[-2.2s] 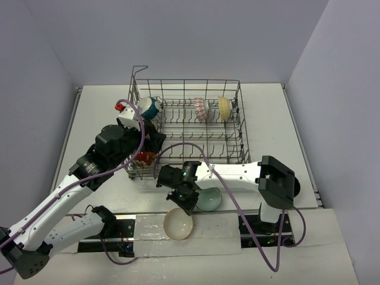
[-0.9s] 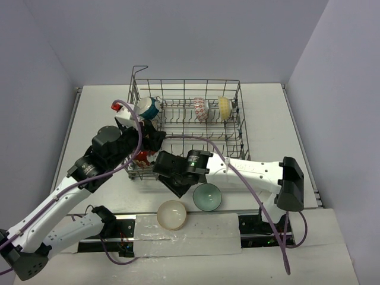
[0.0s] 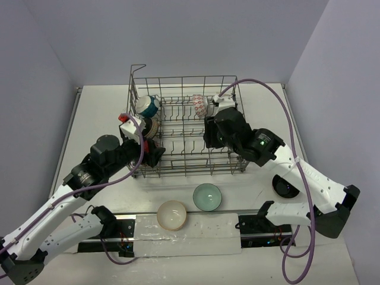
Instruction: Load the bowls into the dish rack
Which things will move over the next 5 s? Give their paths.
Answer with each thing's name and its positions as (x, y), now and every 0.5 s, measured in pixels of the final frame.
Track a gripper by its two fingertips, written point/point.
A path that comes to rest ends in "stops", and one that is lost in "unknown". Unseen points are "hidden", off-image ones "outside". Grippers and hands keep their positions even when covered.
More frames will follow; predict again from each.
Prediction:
robot's left gripper: (147, 138)/(165, 148) (141, 137)/(160, 146) (135, 134)/(155, 141) (136, 133)/(155, 141) (138, 133)/(157, 141) (139, 134)/(158, 141) (148, 135)/(164, 145) (175, 167)/(188, 182) (170, 203)/(183, 217) (173, 211)/(186, 224) (177, 219)/(185, 228)
robot's right gripper: (203, 136)/(214, 134) (221, 124)/(235, 124) (217, 124)/(231, 124) (214, 122)/(230, 122) (211, 125)/(228, 125) (213, 124)/(231, 123) (215, 121)/(234, 121) stops

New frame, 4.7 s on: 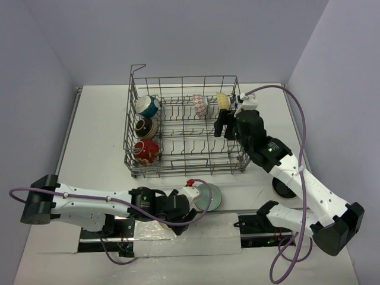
cream bowl with blue stripes: (172, 215) (172, 215) (172, 215) (173, 212) (184, 181) (196, 156) (210, 134) (221, 121) (227, 121) (231, 124) (232, 129)
robot's left gripper: (176, 215)/(187, 227) (178, 220)/(183, 226) (181, 222)/(182, 224) (182, 219)/(182, 219) (192, 191)/(192, 191) (190, 133)/(190, 133) (211, 125)/(211, 125) (222, 116)/(222, 116) (232, 117)/(232, 117) (236, 121)/(236, 121) (237, 124)/(237, 124)
robot's right gripper: (215, 123)/(234, 123) (215, 123)/(234, 123) (215, 123)/(234, 123) (215, 123)/(234, 124) (217, 123)/(236, 123) (224, 119)/(243, 121) (229, 118)/(248, 121) (229, 119)/(248, 122) (232, 119)/(251, 123) stops

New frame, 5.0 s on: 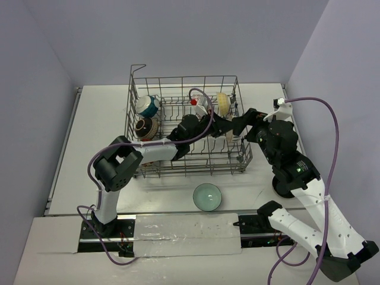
cream bowl with blue stripes: (232, 129) (228, 129) (230, 130) (232, 131) (232, 133) (232, 134) (230, 135) (226, 139) stops
robot's left gripper: (237, 124)/(237, 124) (232, 124)/(232, 124) (234, 124)/(234, 124) (234, 127)/(234, 127) (234, 128)/(234, 128) (233, 128)/(233, 128) (231, 129)/(232, 128) (224, 142)/(234, 130) (223, 140)/(234, 130) (223, 132)/(236, 123) (209, 119)/(227, 115)

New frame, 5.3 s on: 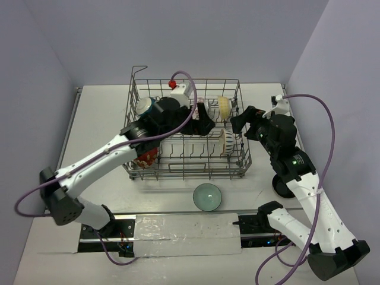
cream bowl with blue stripes: (227, 142) (227, 143) (228, 149) (228, 149) (225, 138) (224, 132) stops
wire dish rack holding bowls: (186, 127) (187, 128) (187, 133) (187, 133) (185, 124) (184, 119) stops
robot's left gripper: (195, 121)/(214, 124) (195, 163)/(210, 179) (200, 172)/(211, 193) (186, 164)/(201, 182) (178, 153)/(193, 168) (172, 142)/(188, 158) (176, 135)/(195, 153) (196, 183)/(207, 204) (200, 202)/(209, 222) (202, 206)/(209, 223) (202, 208)/(205, 216)

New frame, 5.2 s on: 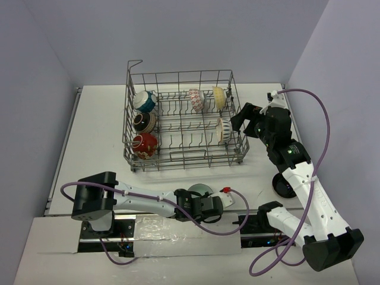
pale green bowl: (201, 198) (197, 197) (189, 150) (196, 121) (207, 120) (212, 118) (212, 120) (210, 126) stops
robot's left gripper: (202, 209)/(204, 212) (203, 209)/(203, 209) (200, 162)/(200, 162) (201, 118)/(201, 118) (210, 114)/(210, 114) (214, 111)/(214, 111) (213, 112)/(213, 112) (211, 117)/(211, 117) stops

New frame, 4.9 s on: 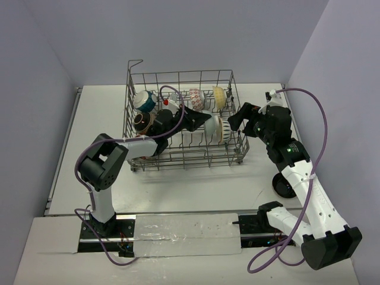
pale green bowl: (210, 125) (209, 127) (207, 130) (205, 133) stops
robot's left gripper: (211, 116)/(211, 116) (209, 119)/(209, 119) (207, 123)/(208, 122) (204, 131)/(210, 118) (202, 132)/(210, 120) (205, 119)/(216, 110) (224, 113)/(237, 118) (219, 138)/(230, 149) (190, 125)/(204, 141) (179, 139)/(193, 154) (176, 136)/(192, 151)
robot's right gripper: (229, 118)/(247, 122) (230, 118)/(247, 122) (230, 117)/(247, 122) (230, 117)/(247, 122) (229, 118)/(246, 122) (234, 116)/(252, 122) (256, 111)/(272, 123) (264, 133)/(281, 148) (262, 159)/(273, 171) (262, 165)/(273, 180) (272, 167)/(280, 184)

